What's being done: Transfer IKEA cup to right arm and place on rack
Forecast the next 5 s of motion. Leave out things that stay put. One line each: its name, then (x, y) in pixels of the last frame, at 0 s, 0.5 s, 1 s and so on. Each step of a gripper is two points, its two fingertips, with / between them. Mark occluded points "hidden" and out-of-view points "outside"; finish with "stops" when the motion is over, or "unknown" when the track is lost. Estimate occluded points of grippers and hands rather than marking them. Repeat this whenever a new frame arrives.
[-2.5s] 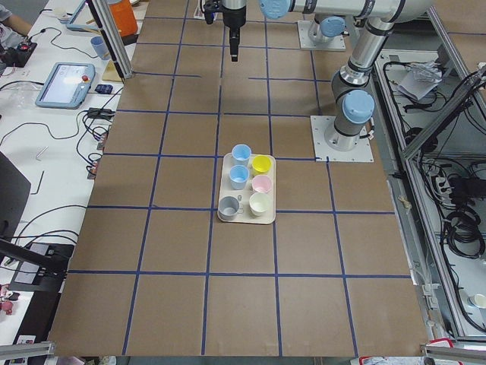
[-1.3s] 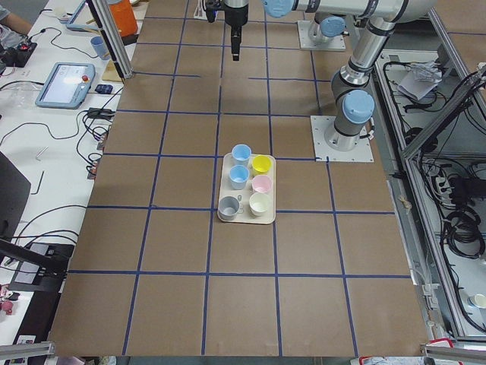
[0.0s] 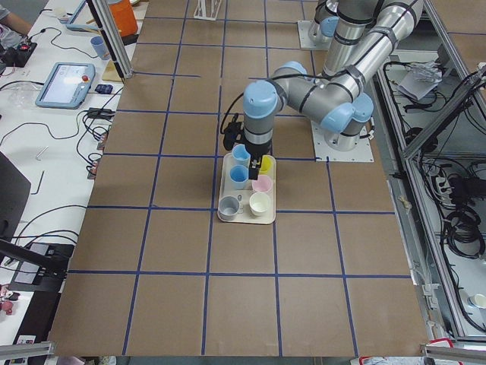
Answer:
cream plastic cup: (260, 204) (260, 204) (260, 204) (260, 204) hidden hidden hidden hidden hidden (208, 21) hidden
robot's left gripper: (256, 187)/(261, 165) (259, 215)/(265, 193) (260, 224)/(265, 202) (260, 225)/(264, 203) (260, 223)/(263, 208) (261, 216)/(261, 216) (259, 206)/(259, 205) (237, 158)/(237, 157) (206, 89)/(206, 89) (206, 37)/(206, 36) (212, 3)/(212, 2)

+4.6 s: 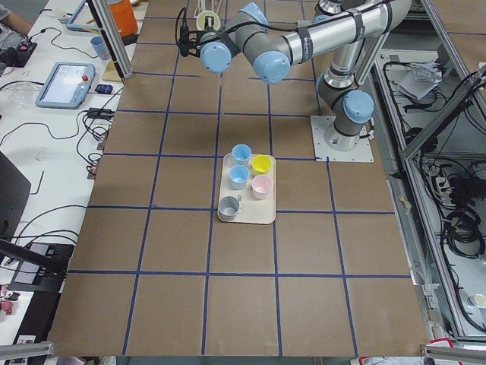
robot's left gripper: (208, 28)/(208, 27) outside outside outside outside outside outside outside outside outside outside

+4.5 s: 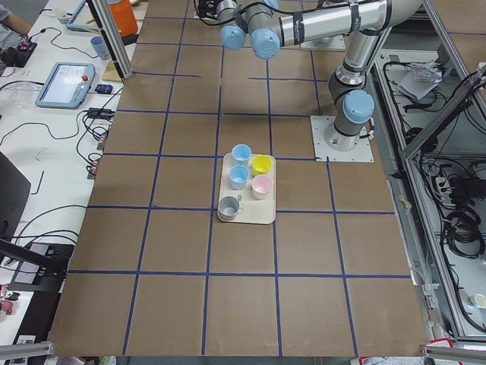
robot's left gripper: outside outside outside (214, 7)/outside (215, 35)/(216, 8) (218, 63)/(222, 43) (222, 61)/(228, 47) (229, 60)/(231, 46) (229, 59)/(231, 45) (234, 59)/(236, 44) (234, 59)/(237, 45)

